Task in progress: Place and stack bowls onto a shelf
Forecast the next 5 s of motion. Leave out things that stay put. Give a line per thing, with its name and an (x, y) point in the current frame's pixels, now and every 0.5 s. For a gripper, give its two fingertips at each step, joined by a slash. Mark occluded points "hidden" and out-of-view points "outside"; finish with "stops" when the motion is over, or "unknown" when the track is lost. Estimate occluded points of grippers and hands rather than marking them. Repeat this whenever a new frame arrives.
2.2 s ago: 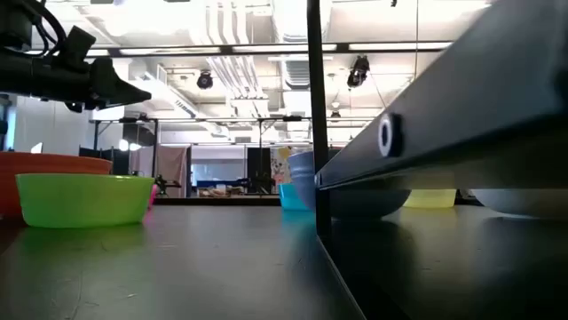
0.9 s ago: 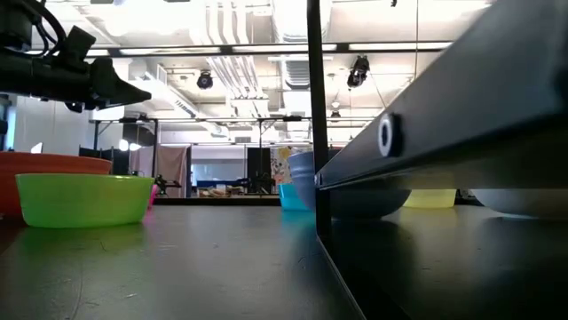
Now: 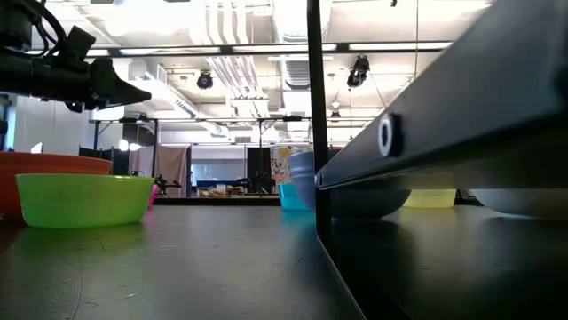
left gripper: (151, 96)/(149, 94) (151, 96)/(149, 94) (151, 96)/(149, 94) (151, 95)/(149, 93) (151, 89)/(149, 87) (150, 77)/(147, 75) (144, 104)/(144, 101) (138, 131)/(141, 127) (138, 158)/(138, 155) (144, 182)/(133, 179) (140, 198)/(134, 195)

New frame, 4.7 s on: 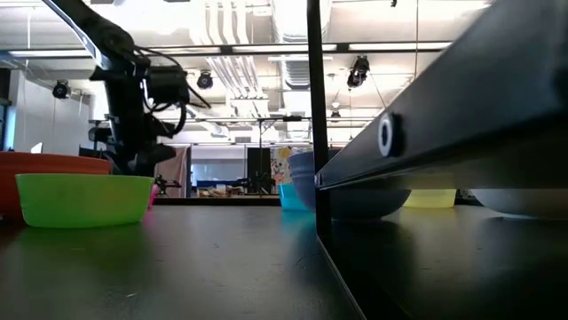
pink bowl: (127, 196) hidden (151, 175) (200, 146) (248, 123) (265, 97) (275, 94) (275, 122) (288, 119) (292, 110) (295, 114)
left gripper: (145, 190)/(131, 187) (138, 203)/(136, 200) (163, 189)/(162, 185) (213, 154)/(210, 150) (260, 124)/(257, 120) (267, 92)/(264, 88) (271, 92)/(268, 87) (272, 134)/(271, 130) (286, 138)/(283, 133) (298, 128)/(295, 123) (302, 132)/(299, 126)
right gripper: outside outside outside outside outside outside (419, 32)/(413, 53) (391, 30)/(391, 47) (356, 59)/(367, 73) (344, 75)/(354, 85) (333, 79)/(346, 87)

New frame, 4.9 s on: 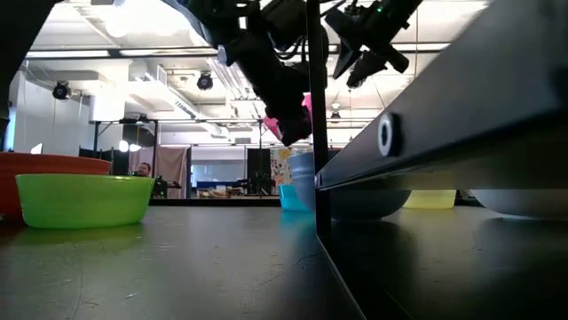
pink bowl: (292, 116) (308, 108) (304, 112) (307, 112) (305, 113) (306, 114) (312, 112) (317, 107) (319, 103) (322, 100) (324, 99)
left gripper: (298, 133)/(296, 128) (315, 125)/(311, 120) (311, 129)/(308, 124) (312, 130)/(310, 124) (310, 131)/(308, 126) (310, 132)/(307, 127) (318, 131)/(315, 125) (324, 125)/(320, 121) (326, 122)/(322, 118) (329, 120)/(324, 116) (330, 118)/(325, 114)
right gripper: (335, 77)/(347, 85) (328, 87)/(340, 93) (321, 76)/(332, 84) (320, 88)/(330, 95) (320, 87)/(327, 94) (319, 88)/(326, 95) (322, 98)/(327, 100) (332, 96)/(336, 97) (334, 95)/(338, 97) (336, 94)/(340, 95) (338, 92)/(342, 93)

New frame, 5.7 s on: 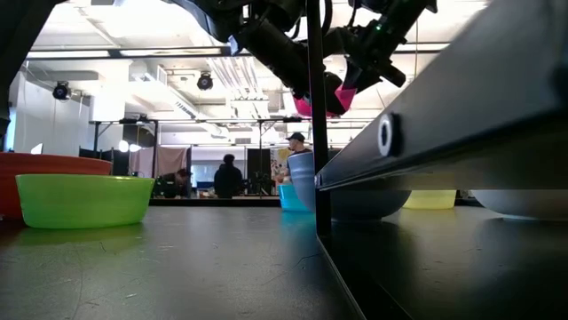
pink bowl: (325, 97) (329, 92) (355, 118) (377, 136) (408, 76) hidden hidden hidden hidden hidden hidden
left gripper: (331, 116)/(326, 111) (339, 110)/(324, 105) (337, 111)/(321, 106) (329, 115)/(319, 110) (296, 136)/(291, 132) (283, 135)/(280, 133) (284, 123)/(281, 122) (286, 118)/(283, 117) stops
right gripper: (342, 89)/(345, 91) (345, 87)/(349, 89) (370, 110)/(374, 111) (393, 125)/(398, 126) (434, 73)/(439, 75) outside outside outside outside outside (461, 93)/(475, 98)

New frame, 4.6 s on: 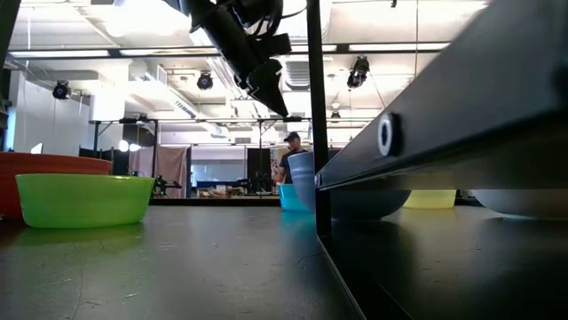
yellow bowl: (428, 196) (428, 196) (428, 196) (430, 196) (433, 196) (434, 186) (431, 136) (427, 85) hidden hidden hidden
left gripper: (288, 116)/(285, 116) (287, 117)/(284, 116) (280, 121)/(278, 120) (280, 122)/(277, 121) (279, 123)/(277, 121) (279, 126)/(276, 125) (280, 140)/(276, 139) (281, 154)/(277, 153) (296, 180)/(288, 180) (306, 191)/(292, 190) (303, 196)/(296, 194)
right gripper: outside (461, 93)/(475, 98) (422, 136)/(438, 140) (421, 157)/(433, 158) (420, 179)/(428, 177) (421, 186)/(424, 183) (424, 140)/(428, 137) (428, 93)/(432, 91) outside outside outside

